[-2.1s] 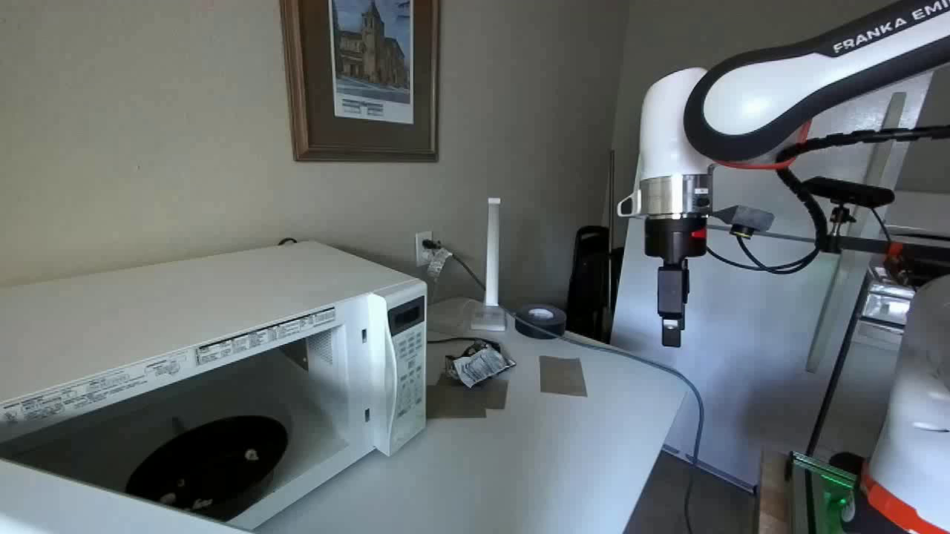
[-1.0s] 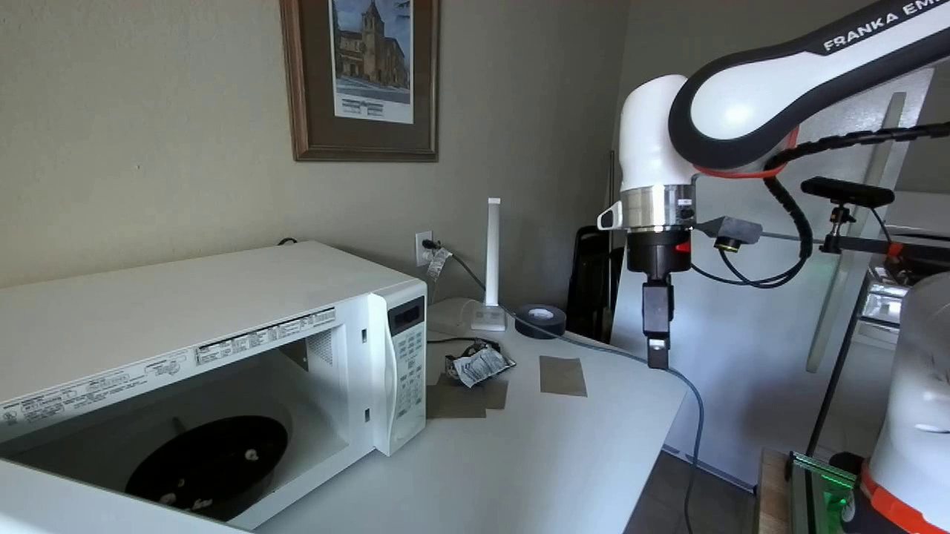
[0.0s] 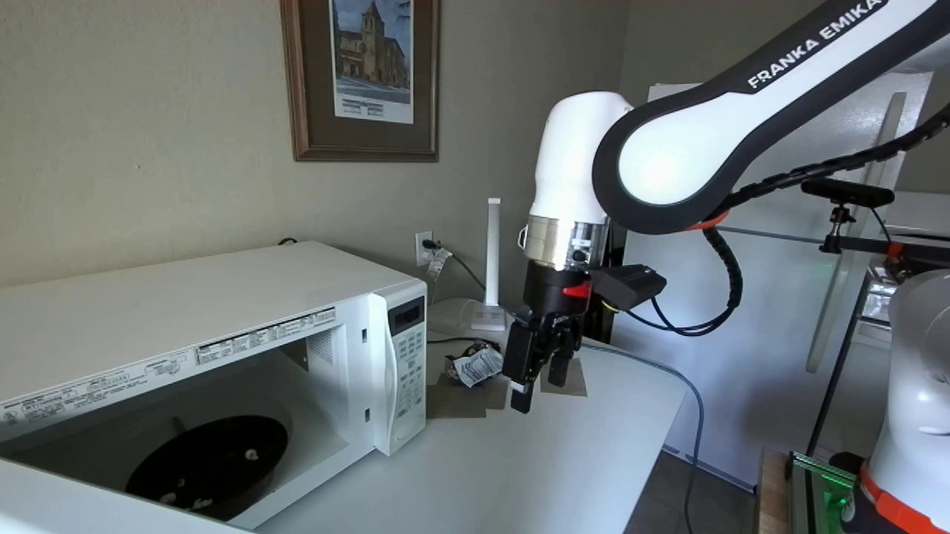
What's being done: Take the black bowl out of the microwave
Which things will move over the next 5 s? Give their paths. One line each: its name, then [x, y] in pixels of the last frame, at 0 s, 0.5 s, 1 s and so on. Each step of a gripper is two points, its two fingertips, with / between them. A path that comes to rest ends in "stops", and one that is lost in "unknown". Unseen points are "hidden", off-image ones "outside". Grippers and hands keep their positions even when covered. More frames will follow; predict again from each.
gripper: [554, 385]/[522, 409] [553, 387]/[520, 411] [507, 412]/[470, 438] [443, 441]/[392, 459] [398, 455]/[340, 465] [385, 459]/[325, 469] [366, 451]/[306, 455] [337, 468]/[274, 467] [313, 470]/[265, 465] [290, 474]/[268, 471] [283, 472]/[269, 470]

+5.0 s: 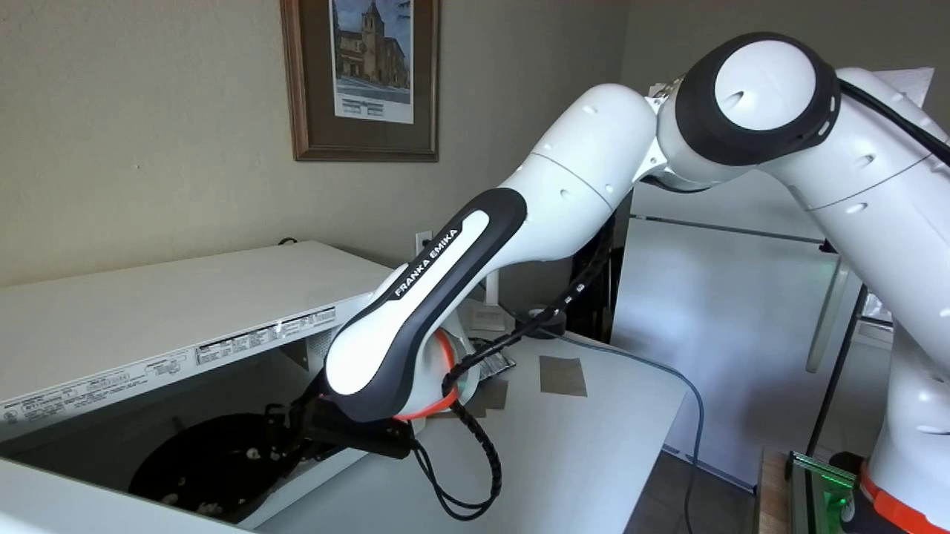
black bowl: [211, 472] [200, 474] [197, 471] [228, 484] [284, 468] [322, 469] [372, 476] [423, 474] [464, 472] [485, 475] [492, 485]
gripper: [283, 472]/[269, 470] [275, 467]/[270, 467] [270, 461]/[266, 460] [304, 470]/[299, 469] [349, 441]/[345, 441] [381, 445]/[377, 445] [423, 451]/[420, 451] [468, 445]/[466, 445] [505, 444]/[503, 444] [526, 446]/[524, 446] [541, 444]/[530, 446]

